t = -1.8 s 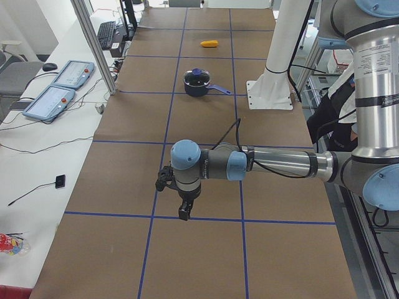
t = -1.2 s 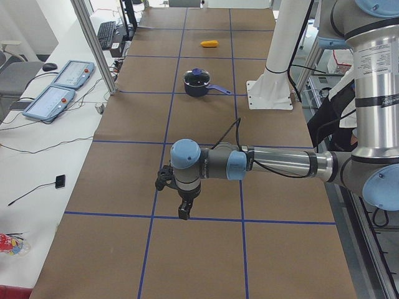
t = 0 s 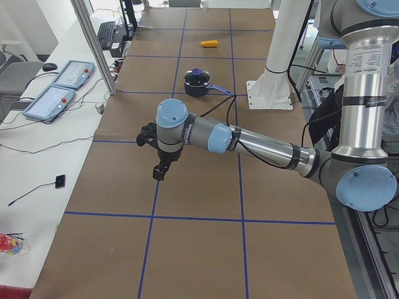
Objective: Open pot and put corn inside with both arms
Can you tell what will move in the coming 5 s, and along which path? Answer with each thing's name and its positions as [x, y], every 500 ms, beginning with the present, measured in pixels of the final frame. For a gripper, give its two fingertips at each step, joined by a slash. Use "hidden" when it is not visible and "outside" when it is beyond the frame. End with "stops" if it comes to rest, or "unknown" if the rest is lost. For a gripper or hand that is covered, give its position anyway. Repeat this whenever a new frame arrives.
glass lid with blue knob: [197, 77] [197, 77] [197, 77] [197, 77] [197, 77] [197, 77] [197, 77] [197, 77] [197, 76] [198, 74] [198, 89]
robot's left gripper: [160, 177]/[173, 160] [153, 165]/[168, 150] [158, 133]/[168, 118] [177, 100]/[181, 88] [188, 80]/[190, 70] [194, 75]/[194, 66] [196, 77]/[195, 68] [196, 77]/[195, 69] [196, 77]/[195, 71] [197, 75]/[196, 68] [197, 82]/[199, 75]

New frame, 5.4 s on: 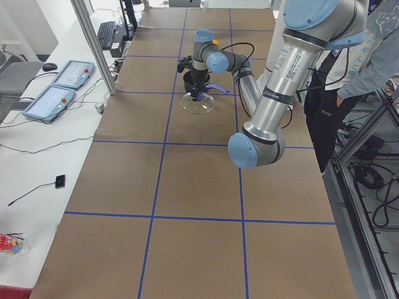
glass lid with blue knob: [198, 103] [204, 132] [206, 153] [208, 167] [208, 167] [208, 167] [208, 167] hidden hidden hidden hidden
robot's left gripper: [195, 101]/[199, 94] [199, 131]/[205, 123] [202, 156]/[209, 148] [203, 167]/[209, 159] [199, 167]/[208, 155] [180, 168]/[190, 154] [165, 193]/[174, 174] [167, 215]/[172, 193] stops
robot's right gripper: [193, 5]/outside [193, 6]/outside [193, 6]/[191, 0] [193, 6]/[191, 0] [193, 6]/[191, 0] [193, 6]/[191, 1] [193, 8]/[191, 3] [192, 16]/[191, 11] [198, 34]/[198, 29] [207, 45]/[207, 39] [210, 49]/[209, 43]

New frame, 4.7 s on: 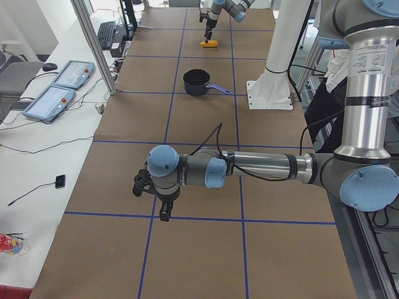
yellow corn cob: [209, 44] [209, 44] [204, 49] [199, 55] [196, 63] [195, 73] [195, 82] stops
robot's left gripper: [168, 216]/[174, 194] [168, 216]/[173, 194] [168, 216]/[173, 194] [169, 217]/[174, 194] [170, 218]/[175, 196] [171, 219]/[176, 197] [173, 220]/[178, 198] [175, 222]/[180, 200] [179, 226]/[183, 203] [181, 227]/[185, 204] [184, 229]/[188, 206]
robot's right gripper: [209, 47]/[208, 41] [211, 49]/[210, 45] [210, 50]/[209, 47] [199, 59]/[199, 56] [194, 73]/[195, 70] [193, 80]/[195, 76] [192, 80]/[195, 72] [182, 66]/[184, 58] [175, 35]/[175, 28] [187, 14]/[185, 8] [202, 8]/[201, 2]

